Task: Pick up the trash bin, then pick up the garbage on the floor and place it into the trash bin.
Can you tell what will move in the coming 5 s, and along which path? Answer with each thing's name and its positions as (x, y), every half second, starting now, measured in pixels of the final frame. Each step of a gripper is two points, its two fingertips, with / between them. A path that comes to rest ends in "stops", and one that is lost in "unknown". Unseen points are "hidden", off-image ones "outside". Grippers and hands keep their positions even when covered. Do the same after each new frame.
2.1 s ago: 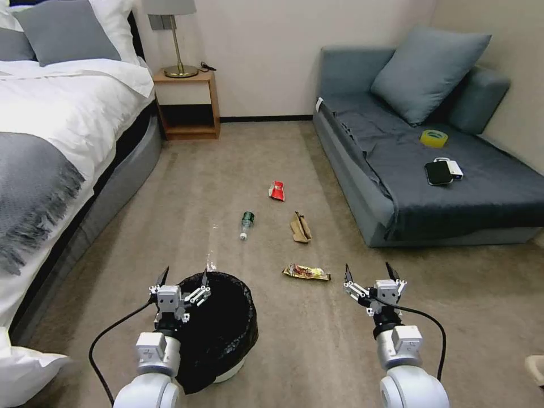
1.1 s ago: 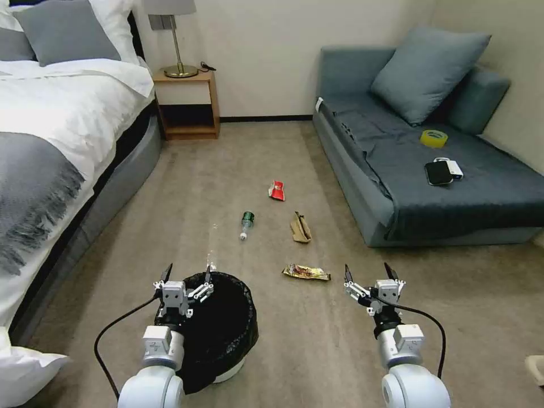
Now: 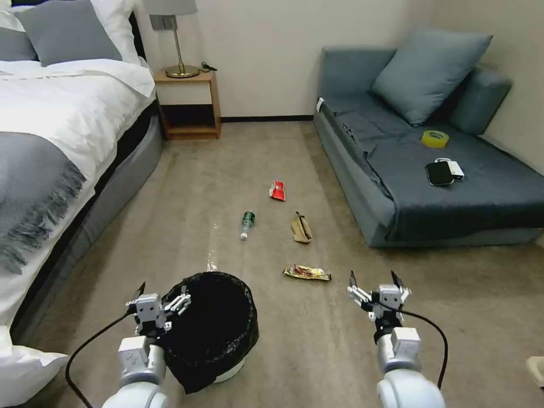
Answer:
trash bin with black liner: (209, 331) (209, 331) (209, 331) (212, 330) (216, 329) (212, 313) (208, 300) (201, 297) stops
yellow snack wrapper: (306, 273) (306, 273) (306, 273) (306, 273) (306, 273) (306, 273) (306, 273) (306, 273) (307, 278) (309, 299) (309, 307)
crumpled brown cardboard: (300, 228) (300, 228) (300, 228) (300, 228) (300, 228) (300, 228) (300, 228) (300, 228) (301, 232) (303, 247) (303, 253)
plastic bottle with green label: (246, 224) (246, 224) (246, 224) (246, 224) (246, 224) (246, 224) (246, 224) (246, 225) (246, 228) (246, 241) (244, 248)
robot's left gripper: (140, 290)/(181, 284) (138, 303)/(179, 295) (159, 321)/(188, 315) (169, 321)/(178, 319) (173, 318)/(175, 317) (168, 296)/(169, 296) (165, 287)/(166, 286) (157, 286)/(159, 285) (156, 285)/(158, 285) stops
robot's right gripper: (398, 281)/(357, 278) (399, 278)/(357, 275) (399, 279)/(357, 276) (401, 280)/(359, 276) (400, 281)/(358, 277) (397, 278)/(355, 274) (395, 274)/(352, 272) (389, 274)/(347, 275) (388, 274)/(346, 275) (385, 275)/(343, 276) (381, 276)/(340, 277)

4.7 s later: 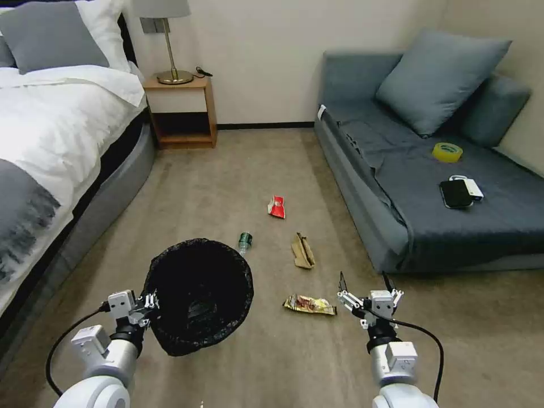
trash bin with black liner: (199, 296) (196, 296) (193, 296) (190, 295) (187, 295) (184, 295) (182, 295) (185, 294) (188, 293) (192, 292) (197, 292)
yellow snack wrapper: (309, 305) (310, 309) (310, 312) (310, 316) (310, 320) (310, 323) (310, 327) (311, 328) (312, 328) (314, 325) (318, 314)
crumpled brown cardboard: (303, 252) (303, 254) (303, 257) (303, 260) (304, 262) (304, 265) stops
plastic bottle with green label: (244, 247) (244, 249) (243, 252) (243, 254) (243, 257) (242, 260) stops
robot's left gripper: (154, 286)/(155, 285) (152, 284)/(154, 284) (145, 280)/(147, 279) (135, 286)/(137, 286) (137, 285)/(139, 285) (139, 287)/(140, 286) (140, 285)/(142, 285) (145, 284)/(146, 283) (147, 282)/(149, 282) (150, 282)/(152, 282) (152, 282)/(154, 281)
robot's right gripper: (384, 275)/(342, 276) (378, 280)/(339, 281) (347, 303)/(316, 295) (332, 325)/(307, 305) (339, 339)/(316, 317) (340, 343)/(318, 320) (340, 340)/(318, 319) (342, 340)/(319, 319) (341, 340)/(327, 327) (336, 335)/(335, 334) (341, 321)/(341, 321)

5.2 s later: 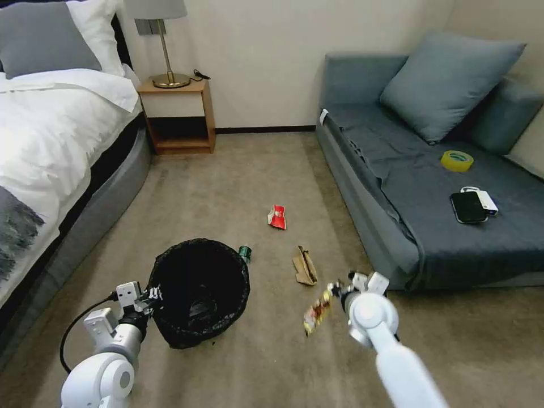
trash bin with black liner: (199, 292) (209, 297) (222, 304) (223, 304) (217, 301) (208, 298) (202, 292) (197, 288) (191, 287) (184, 287) (179, 286)
yellow snack wrapper: (320, 309) (307, 240) (272, 246) (239, 289) (225, 305) (212, 305) (206, 299) (199, 295) (193, 294) (188, 293) (184, 292)
crumpled brown cardboard: (304, 267) (304, 267) (304, 267) (304, 267) (304, 267) (304, 267) (304, 267) (304, 267) (305, 270) (306, 277) (307, 292)
plastic bottle with green label: (242, 262) (242, 262) (242, 262) hidden hidden (242, 262) (242, 262) (242, 262) (242, 265) (242, 272) (240, 285)
robot's left gripper: (158, 282)/(160, 281) (170, 285)/(171, 285) (183, 292)/(185, 292) (185, 289)/(187, 288) (179, 285)/(180, 285) (163, 282)/(164, 282) (157, 278)/(159, 278) (152, 278)/(154, 278) (144, 276)/(146, 275) (138, 276)/(140, 275) (136, 277)/(138, 276)
robot's right gripper: (338, 290)/(338, 290) (328, 211)/(328, 211) (283, 227)/(283, 227) (247, 271)/(247, 271) (244, 275)/(231, 280) (313, 249)/(278, 261) (359, 260)/(318, 269) (360, 265)/(318, 274) (354, 269)/(313, 278) (350, 270)/(309, 280) (349, 270)/(309, 281)

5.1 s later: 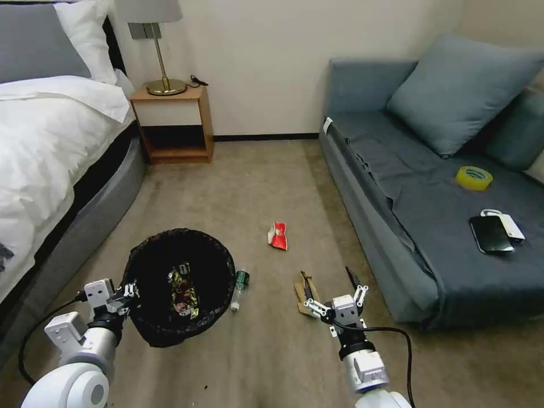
trash bin with black liner: (178, 286) (175, 287) (176, 288) (167, 287) (161, 288) (162, 289) (161, 289) (160, 289) (164, 290) (174, 292) (184, 293)
yellow snack wrapper: (183, 292) (179, 292) (179, 293) (174, 292) (168, 293) (168, 294) (168, 294) (167, 294) (171, 295) (181, 298) (191, 301)
crumpled brown cardboard: (308, 296) (311, 326) (312, 330) (312, 330) (312, 330) (312, 329) (313, 326) (316, 323) (309, 296) (257, 256) (159, 253)
plastic bottle with green label: (240, 288) (236, 315) stops
robot's left gripper: (134, 276)/(136, 276) (130, 277)/(132, 277) (132, 277)/(134, 277) (124, 277)/(125, 277) (117, 277)/(119, 277) (118, 280)/(120, 280) (117, 281)/(119, 280) (116, 280)/(118, 280) (120, 280)/(121, 279) (133, 281)/(135, 281) (142, 282)/(144, 282)
robot's right gripper: (348, 271)/(307, 281) (339, 274)/(301, 284) (333, 296)/(302, 306) (324, 319)/(298, 329) (331, 319)/(307, 328) (331, 330)/(308, 340) (326, 332)/(311, 339) (320, 331)/(316, 333) (317, 310)/(317, 310) (266, 227)/(266, 227) (170, 263)/(169, 263)

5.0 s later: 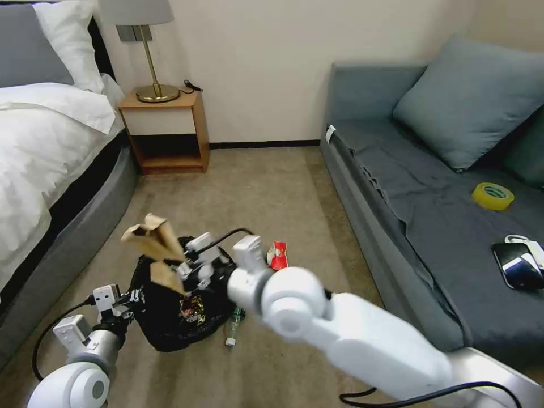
trash bin with black liner: (184, 293) (185, 291) (183, 291) (172, 290) (172, 286) (170, 285) (166, 286) (162, 286) (158, 287) stops
yellow snack wrapper: (191, 301) (193, 300) (190, 299) (179, 296) (179, 293) (178, 292) (174, 293) (171, 293) (167, 294) stops
crumpled brown cardboard: (159, 253) (161, 277) (177, 299) (179, 310) (179, 306) (178, 305) (174, 306) (171, 306) (167, 306) stops
plastic bottle with green label: (235, 320) (235, 320) (235, 320) (235, 320) (235, 320) (235, 320) (235, 320) (235, 320) (235, 323) (235, 327) (235, 332)
robot's left gripper: (142, 282)/(144, 282) (143, 280)/(144, 280) (143, 280)/(145, 280) (128, 280)/(130, 279) (128, 276)/(129, 276) (129, 275)/(131, 275) (121, 278)/(122, 278) (118, 277)/(119, 277) (117, 277)/(119, 276) (109, 279)/(111, 278) (111, 278)/(113, 277)
robot's right gripper: (170, 263)/(169, 263) (175, 284)/(175, 284) (197, 283)/(180, 295) (255, 250)/(221, 272) (321, 252)/(283, 269) (332, 261)/(291, 275) (328, 275)/(287, 290) (326, 278)/(286, 294) (324, 279)/(284, 295) stops

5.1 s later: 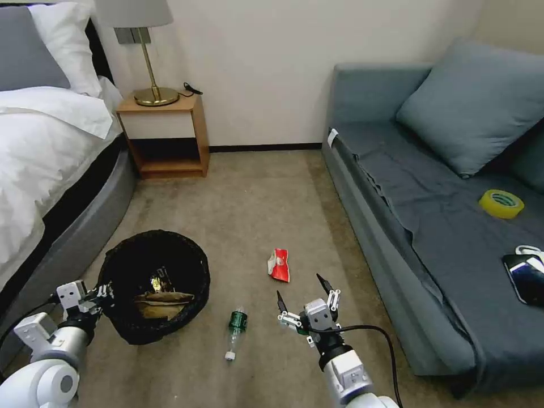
trash bin with black liner: (155, 286) (150, 288) (145, 290) (133, 289) (127, 289) (124, 290) (123, 292) (126, 292) (132, 290) (140, 291) (149, 293)
yellow snack wrapper: (164, 292) (160, 294) (156, 295) (144, 294) (138, 294) (136, 295) (135, 297) (138, 297) (143, 296) (151, 298) (160, 300)
crumpled brown cardboard: (164, 305) (160, 307) (156, 309) (145, 308) (139, 308) (137, 308) (136, 310) (139, 309) (144, 308) (153, 309) (162, 311)
plastic bottle with green label: (235, 333) (235, 336) (235, 338) (235, 338) (235, 338) (235, 338) (237, 338) hidden hidden hidden (162, 221)
robot's left gripper: (110, 278)/(112, 277) (106, 280)/(107, 279) (100, 282)/(102, 281) (84, 282)/(86, 281) (78, 282)/(80, 281) (74, 283)/(76, 283) (76, 285)/(78, 285) (77, 286)/(79, 286) (85, 284)/(87, 283) (100, 284)/(101, 283) (103, 286)/(105, 285)
robot's right gripper: (320, 278)/(280, 295) (310, 278)/(271, 294) (269, 298)/(235, 314) (248, 309)/(215, 321) (248, 326)/(217, 335) (255, 327)/(226, 337) (256, 331)/(231, 341) (246, 335)/(236, 339) (252, 299)/(246, 300) (256, 218)/(249, 219) (160, 230)/(150, 234)

